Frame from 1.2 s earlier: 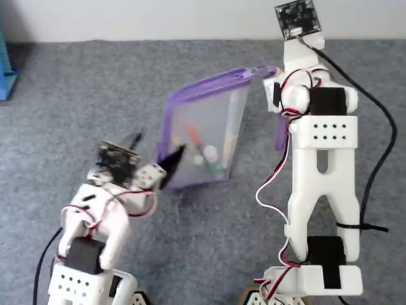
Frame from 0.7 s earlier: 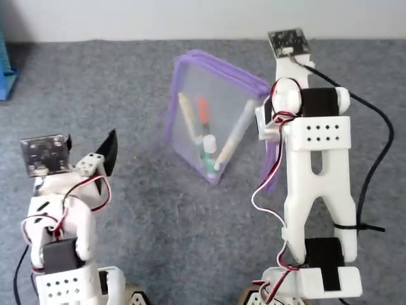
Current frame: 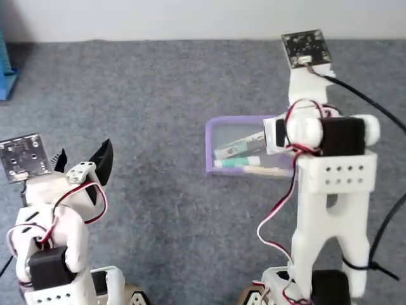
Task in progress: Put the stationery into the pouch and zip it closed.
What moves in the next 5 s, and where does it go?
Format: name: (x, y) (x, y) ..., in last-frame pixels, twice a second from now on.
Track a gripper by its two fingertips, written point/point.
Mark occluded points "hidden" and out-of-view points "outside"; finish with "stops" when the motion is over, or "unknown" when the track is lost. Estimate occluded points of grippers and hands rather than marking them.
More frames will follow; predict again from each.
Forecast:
left gripper: (63, 148)/(109, 139) (78, 157)/(111, 151) (93, 166)/(113, 162) (105, 175)/(118, 174) (106, 179)/(117, 178) (101, 181)/(111, 179) (99, 182)/(108, 180) (100, 188)/(109, 186) (101, 199)/(109, 197) (101, 201)/(109, 200) (101, 203)/(108, 201)
right gripper: (304, 135)/(327, 133) (302, 158)/(321, 158) (299, 181)/(315, 182) (294, 203)/(304, 205) (298, 215)/(305, 217) (309, 221)/(314, 223) (294, 219)/(300, 219) stops

